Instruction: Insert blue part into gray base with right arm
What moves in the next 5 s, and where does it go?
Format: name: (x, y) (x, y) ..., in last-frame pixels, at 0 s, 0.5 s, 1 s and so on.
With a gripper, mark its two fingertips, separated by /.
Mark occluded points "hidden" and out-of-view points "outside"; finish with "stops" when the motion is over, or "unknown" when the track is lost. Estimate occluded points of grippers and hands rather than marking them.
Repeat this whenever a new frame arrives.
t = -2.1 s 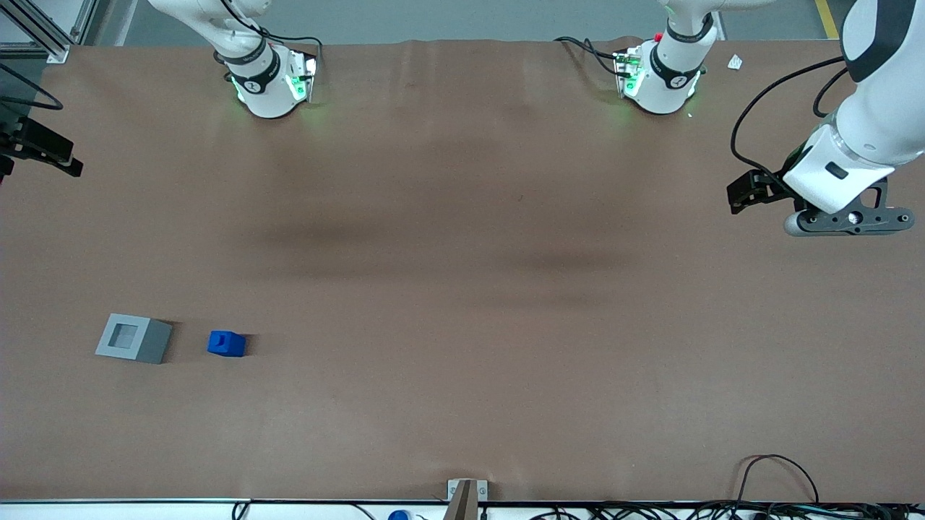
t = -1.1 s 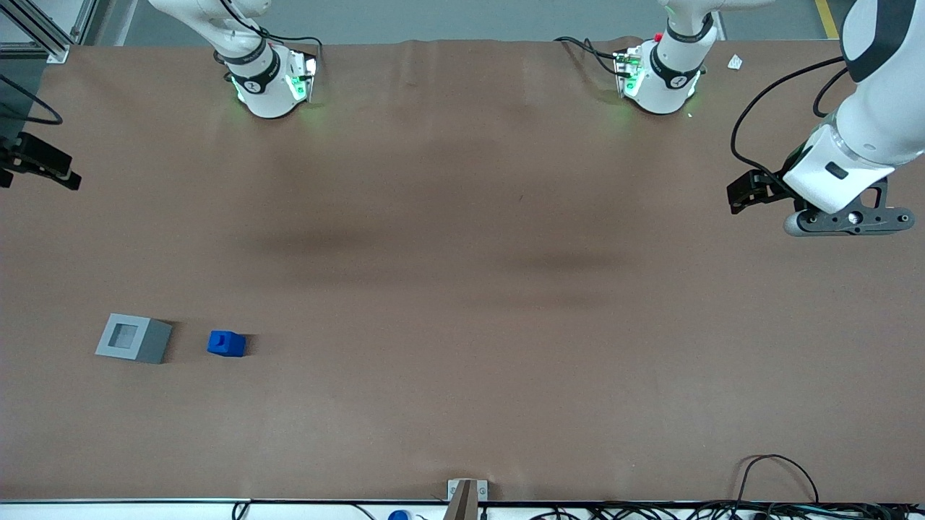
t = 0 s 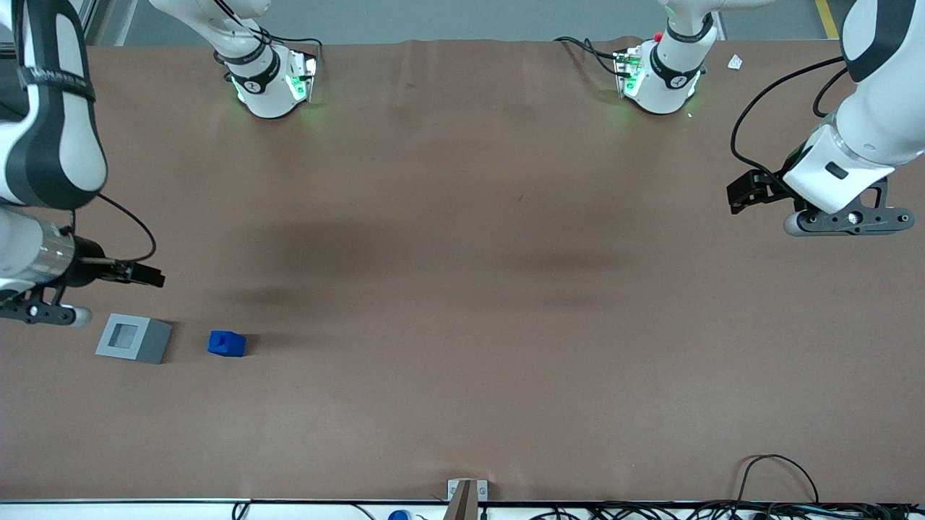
blue part: (227, 344) (227, 344) (227, 344) (227, 344) (227, 344) (227, 344) (227, 345) (227, 345) (190, 340) (148, 334) (110, 329)
gripper: (114, 275)/(160, 280) (145, 307)/(187, 312) (179, 322)/(219, 328) (193, 332)/(230, 338) (199, 336)/(237, 341) (203, 337)/(239, 341) (214, 339)/(234, 341) (214, 339)/(234, 341) (188, 336)/(209, 339) (134, 332)/(157, 334) (94, 321)/(115, 325)

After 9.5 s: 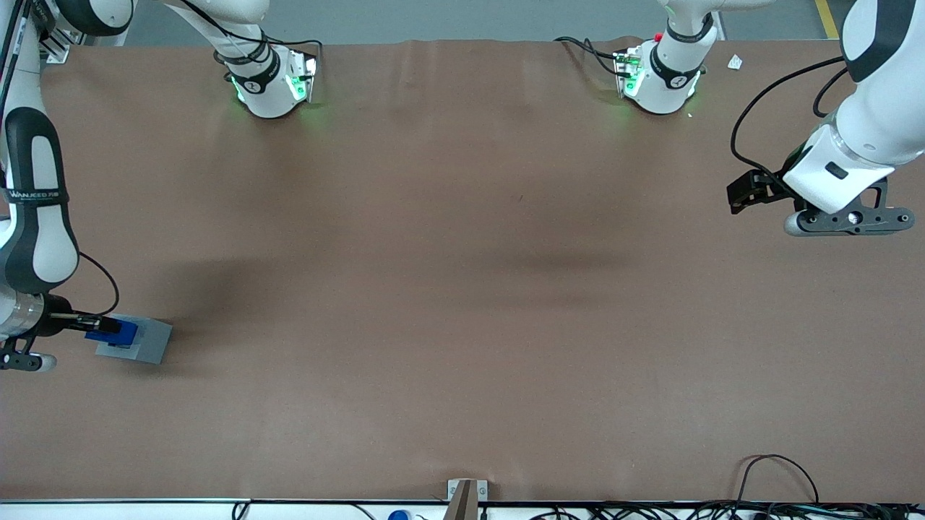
gripper: (97, 325)/(119, 328) (98, 325)/(119, 328) (98, 325)/(119, 328) (98, 325)/(119, 327) (98, 323)/(119, 326) (97, 323)/(118, 326) (98, 324)/(119, 327) (98, 327)/(119, 330) (100, 328)/(121, 331) (86, 327)/(125, 332) (78, 309)/(118, 314)

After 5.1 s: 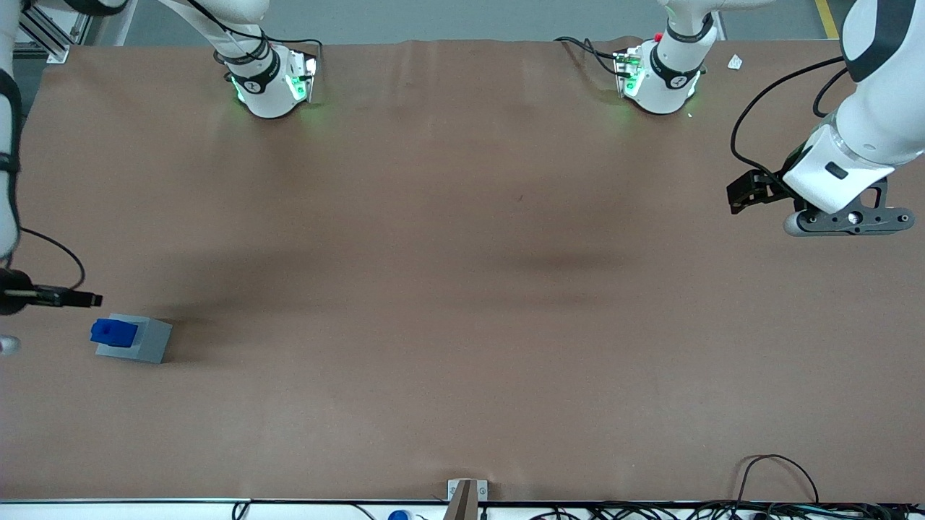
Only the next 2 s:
gripper: (60, 297)/(102, 302) (11, 231)/(61, 234) outside/(42, 153) outside/(62, 134) (29, 154)/(90, 153)

